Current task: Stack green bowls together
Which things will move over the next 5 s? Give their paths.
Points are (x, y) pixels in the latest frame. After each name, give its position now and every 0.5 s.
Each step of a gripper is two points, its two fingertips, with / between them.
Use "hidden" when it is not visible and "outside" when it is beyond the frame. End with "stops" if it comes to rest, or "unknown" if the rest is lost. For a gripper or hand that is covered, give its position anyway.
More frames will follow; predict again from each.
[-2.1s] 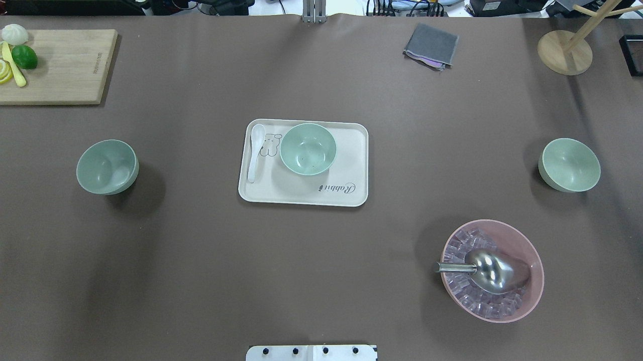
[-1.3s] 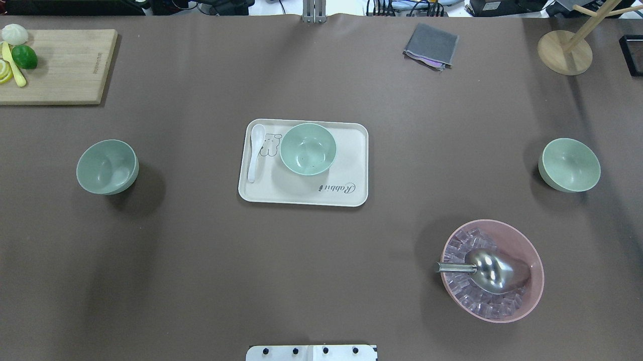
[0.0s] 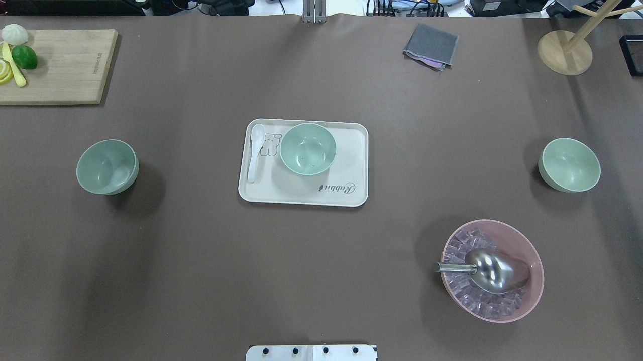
green bowl: (569, 165) (569, 165) (569, 165) (569, 165) (568, 165) (567, 164) (535, 138) (490, 101) (438, 88) (394, 94) (345, 108)
green bowl: (108, 167) (108, 167) (108, 167) (108, 167) (108, 167) (108, 167) (108, 167) (108, 167) (112, 165) (130, 152) (161, 133)
robot's left gripper: outside outside outside outside outside outside outside (31, 144)/(67, 143) (74, 159)/(104, 159) (104, 154)/(105, 154) (142, 131)/(144, 131)
robot's right gripper: outside outside (593, 140)/(630, 138) (577, 154)/(611, 153) (582, 161)/(610, 160) (589, 165)/(598, 165) (585, 153)/(587, 153) (530, 108)/(532, 108) (459, 99)/(461, 100) (422, 106)/(424, 107) (371, 119)/(373, 120)

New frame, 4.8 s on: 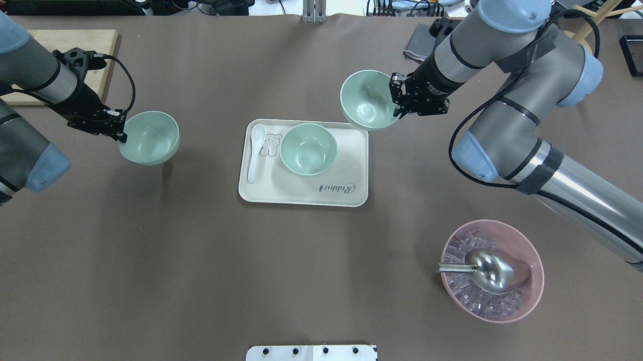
green bowl: (370, 100) (319, 116) (306, 123) (301, 129) (305, 138) (308, 147) stops
green bowl: (149, 138) (173, 127) (187, 121) (202, 116) (229, 112) (255, 108) (304, 123) (309, 130) (306, 136) (305, 140) (306, 142)
robot's left gripper: (124, 140)/(125, 140) (149, 130)/(151, 130) (164, 126)/(166, 126) (172, 123)/(173, 123) (179, 120)/(180, 120) (224, 118)/(226, 118) (279, 132)/(281, 131) (289, 139)/(290, 138) (277, 144)/(279, 144) stops
robot's right gripper: (397, 113)/(399, 114) (347, 129)/(349, 130) (327, 140)/(329, 141) (327, 144)/(328, 144) (327, 136)/(340, 143) (363, 95)/(396, 115) (466, 71)/(500, 88) (499, 77)/(533, 90) (505, 74)/(539, 88) (512, 72)/(547, 86) (513, 73)/(547, 87)

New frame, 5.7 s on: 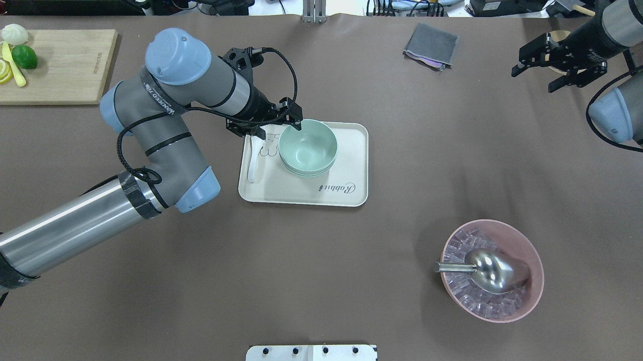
robot's left gripper: (268, 135)/(297, 127) (223, 123)/(256, 113) (124, 102)/(162, 104) outside/(35, 107) outside outside outside outside outside outside outside
robot's right gripper: (515, 72)/(549, 86) (535, 69)/(570, 81) (599, 56)/(638, 61) outside outside outside outside outside outside outside outside

